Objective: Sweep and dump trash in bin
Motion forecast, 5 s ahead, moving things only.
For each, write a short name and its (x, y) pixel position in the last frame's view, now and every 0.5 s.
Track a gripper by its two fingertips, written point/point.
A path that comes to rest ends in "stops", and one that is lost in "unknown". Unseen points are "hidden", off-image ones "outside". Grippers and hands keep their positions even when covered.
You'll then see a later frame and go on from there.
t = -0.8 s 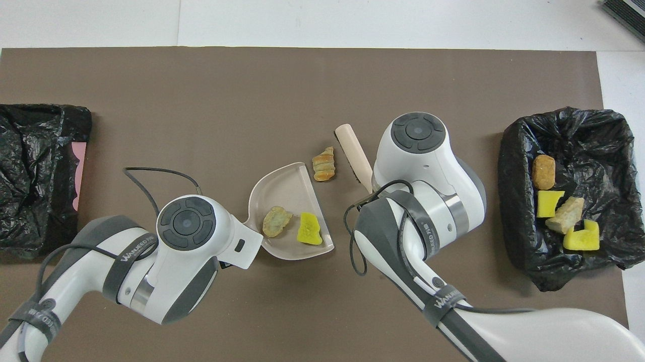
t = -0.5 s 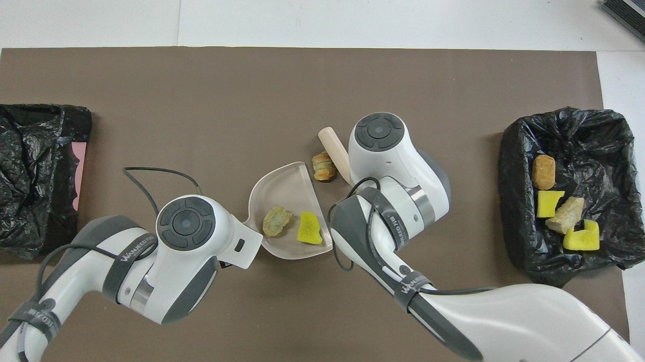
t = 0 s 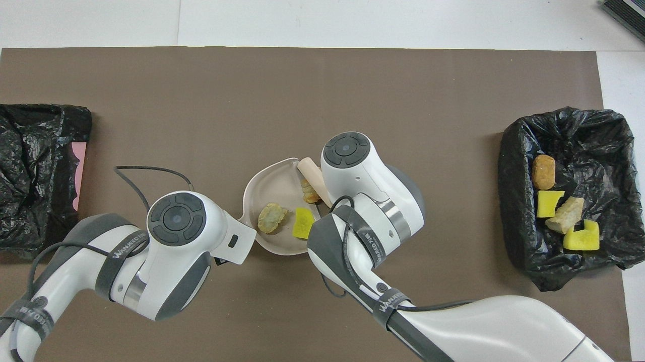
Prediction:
beige dustpan: (273, 211) (272, 209) (265, 204) (234, 187) (161, 168) (66, 167) (11, 166) hidden hidden hidden (0, 173)
beige hand brush: (337, 210) (334, 210) (336, 210) (331, 222) (294, 257) (280, 278) (279, 286) hidden (282, 287) stops
golden striped pastry piece: (309, 188) (296, 196) (282, 196) (252, 179) (186, 161) (84, 159) hidden hidden hidden hidden (39, 178)
pale bread piece: (271, 218) (269, 219) (262, 215) (231, 198) (160, 181) (57, 184) hidden hidden (3, 165) stops
yellow sponge piece: (304, 224) (301, 229) (293, 227) (263, 212) (194, 198) (96, 198) (24, 198) hidden (0, 202) stops
robot's left gripper: (222, 238)/(217, 226) (221, 237)/(216, 225) (219, 236)/(215, 224) (187, 214)/(182, 201) (92, 195)/(88, 180) outside outside outside outside outside outside
robot's right gripper: (364, 228)/(356, 235) (337, 247)/(329, 253) (366, 234)/(356, 239) (349, 253)/(338, 255) (305, 290)/(294, 291) (282, 319)/(271, 320) (291, 314)/(264, 316) (309, 297)/(267, 299) (371, 242)/(326, 250) (449, 198)/(402, 212) (528, 180)/(477, 187)

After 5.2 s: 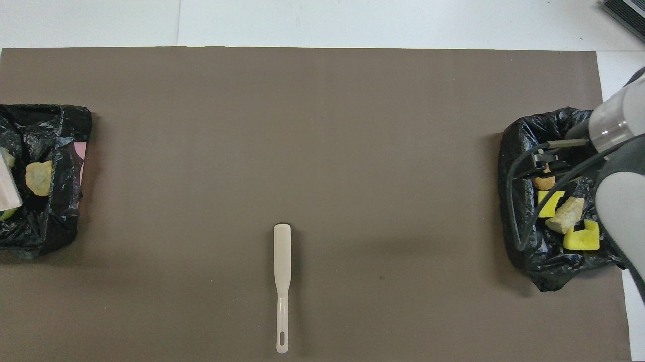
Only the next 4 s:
beige dustpan: (0, 173) (47, 130) (155, 114) (243, 127) (277, 137) (287, 145) stops
robot's left gripper: outside outside (128, 172)/(113, 167) (250, 176)/(236, 175) (275, 183)/(262, 181) (290, 190)/(274, 189) (283, 191)/(249, 190) (160, 181)/(113, 175) (48, 181)/outside
robot's right gripper: (563, 175)/(510, 178) (615, 175)/(558, 175) (615, 186)/(559, 185) stops

